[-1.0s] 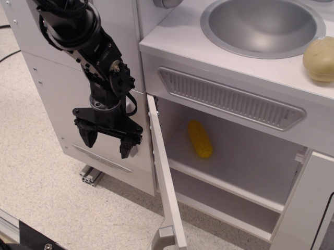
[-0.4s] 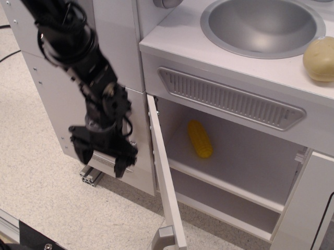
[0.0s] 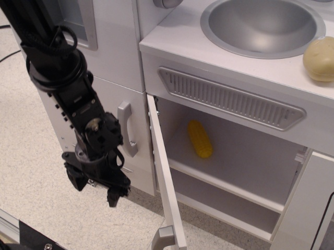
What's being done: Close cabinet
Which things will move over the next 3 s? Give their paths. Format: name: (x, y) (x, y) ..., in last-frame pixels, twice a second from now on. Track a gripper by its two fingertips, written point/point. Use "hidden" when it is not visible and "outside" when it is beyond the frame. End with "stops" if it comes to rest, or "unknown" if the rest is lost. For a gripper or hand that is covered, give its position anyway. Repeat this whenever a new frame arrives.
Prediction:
white cabinet door with gray handle: (165, 190) (171, 189) (186, 187) (214, 173) (224, 161) (226, 159) (226, 159)
black robot gripper: (80, 191)/(113, 207) (108, 206)/(142, 223) (142, 214)/(176, 232) (182, 207)/(219, 220) (202, 198)/(238, 208) (194, 200)/(230, 212) (174, 209)/(210, 223)

